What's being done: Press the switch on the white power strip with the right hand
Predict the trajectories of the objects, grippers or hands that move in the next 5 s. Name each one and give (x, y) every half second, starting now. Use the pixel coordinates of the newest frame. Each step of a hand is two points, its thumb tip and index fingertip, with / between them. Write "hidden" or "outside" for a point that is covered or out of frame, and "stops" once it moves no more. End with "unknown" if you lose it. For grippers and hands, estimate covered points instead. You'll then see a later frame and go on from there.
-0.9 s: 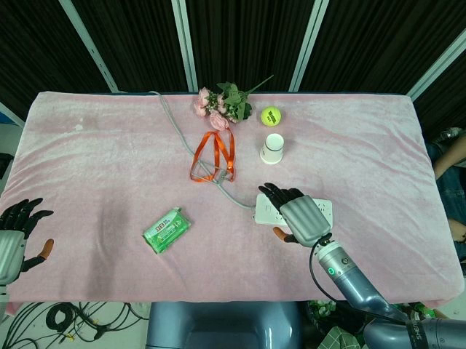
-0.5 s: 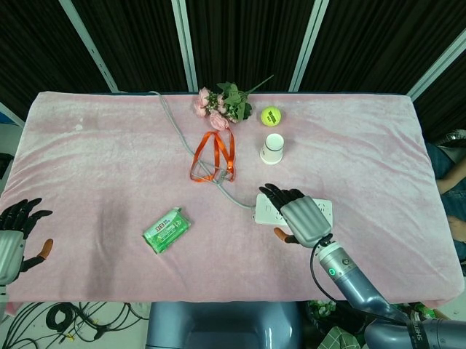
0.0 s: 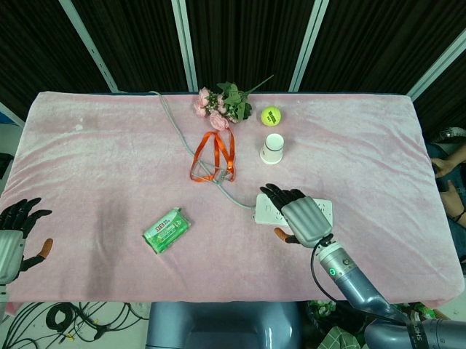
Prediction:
right robot hand: (276, 229)/(260, 188) (283, 230)/(267, 195) (280, 230)/(264, 206) (281, 229)/(266, 209) (281, 228)/(267, 208) (281, 227)/(268, 209) (282, 228)/(269, 209) (282, 228)/(269, 209) (282, 228)/(269, 209) (304, 203)/(298, 164) (378, 236)/(382, 190)

